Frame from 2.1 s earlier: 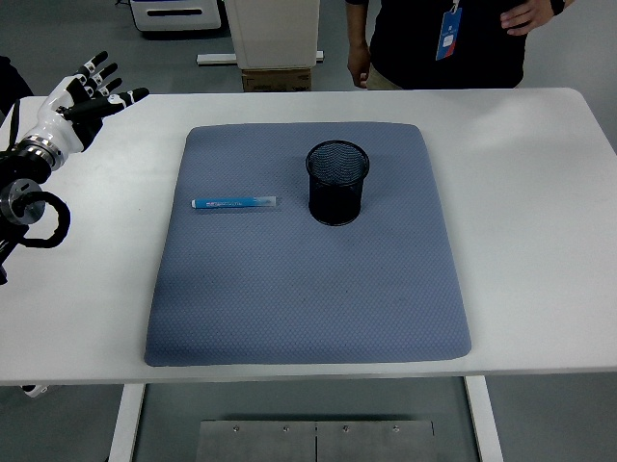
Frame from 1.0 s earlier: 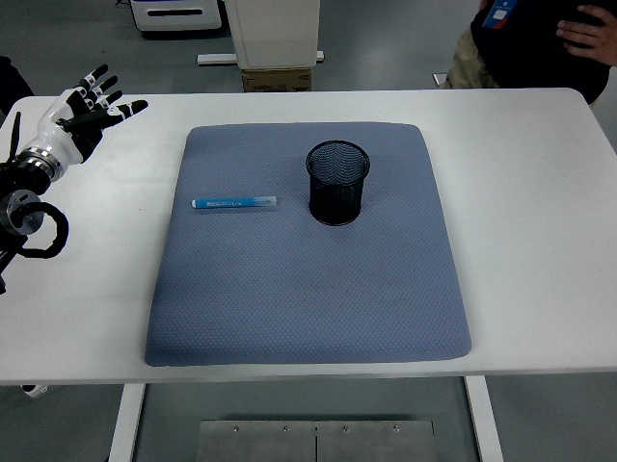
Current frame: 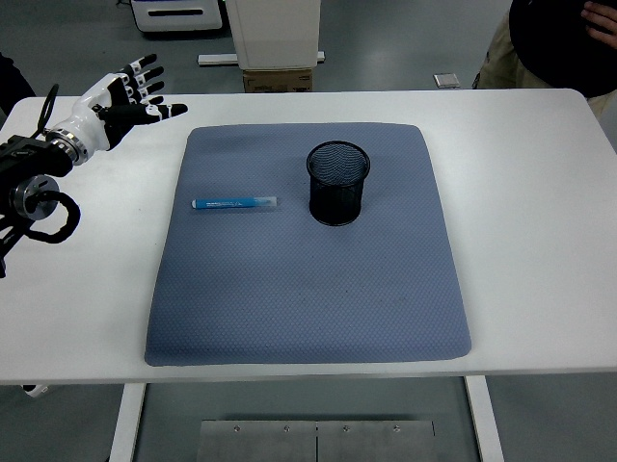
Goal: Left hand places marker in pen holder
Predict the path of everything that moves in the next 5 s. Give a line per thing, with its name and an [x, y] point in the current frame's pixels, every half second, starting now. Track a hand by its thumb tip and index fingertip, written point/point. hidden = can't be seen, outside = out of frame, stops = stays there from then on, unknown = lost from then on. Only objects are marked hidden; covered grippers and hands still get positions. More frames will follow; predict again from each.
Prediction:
black and white left robot hand: [186, 108]/[155, 56] [206, 150]/[197, 85] [225, 186]/[241, 120] [223, 213]/[255, 150] [212, 231]/[251, 174] [214, 234]/[257, 179] [224, 233]/[271, 179] [228, 232]/[278, 179] [225, 233]/[277, 182] [226, 236]/[276, 189] [222, 233]/[266, 196]
human hand on the right: [603, 0]/[584, 5] [611, 0]/[596, 1] [502, 22]/[493, 32] outside outside outside outside outside outside outside outside

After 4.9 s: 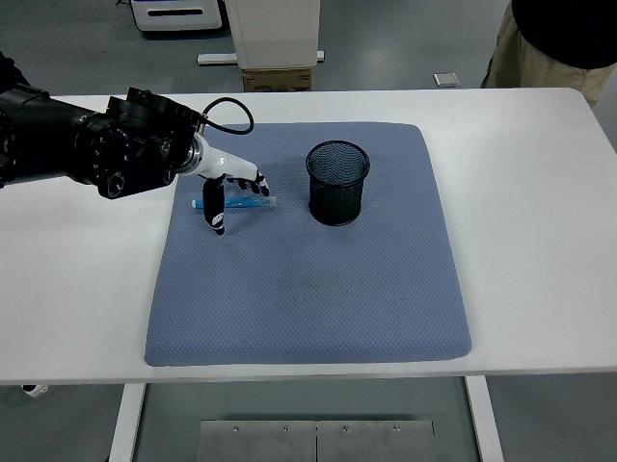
blue marker: [234, 202] [234, 207] [233, 210] [233, 209] [233, 211] [232, 212] [232, 212] [232, 210] [237, 196] [248, 169] [272, 140]
black and white left robot hand: [221, 234]/[267, 194] [227, 229]/[261, 203] [235, 224]/[262, 208] [238, 216]/[258, 208] [238, 217]/[257, 211] [237, 219]/[255, 214] [236, 220]/[254, 215] [237, 218]/[254, 213] [242, 203]/[260, 199] [254, 177]/[272, 172] [278, 148]/[296, 141]

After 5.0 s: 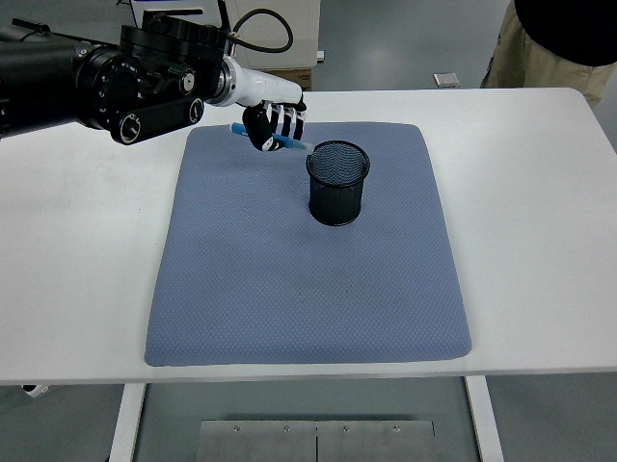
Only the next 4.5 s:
blue marker: [273, 139] [305, 122] [352, 131] [381, 140] [375, 153] [339, 172] [339, 178] stops
black and white left robot hand: [279, 146]/[297, 140] [310, 128]/[329, 121] [356, 138]/[377, 126] [385, 145]/[405, 130] [389, 153]/[414, 124] [385, 167]/[422, 99] [339, 105]/[355, 27] [278, 57]/[254, 0] [199, 59]/[166, 4] [149, 64]/[113, 19]

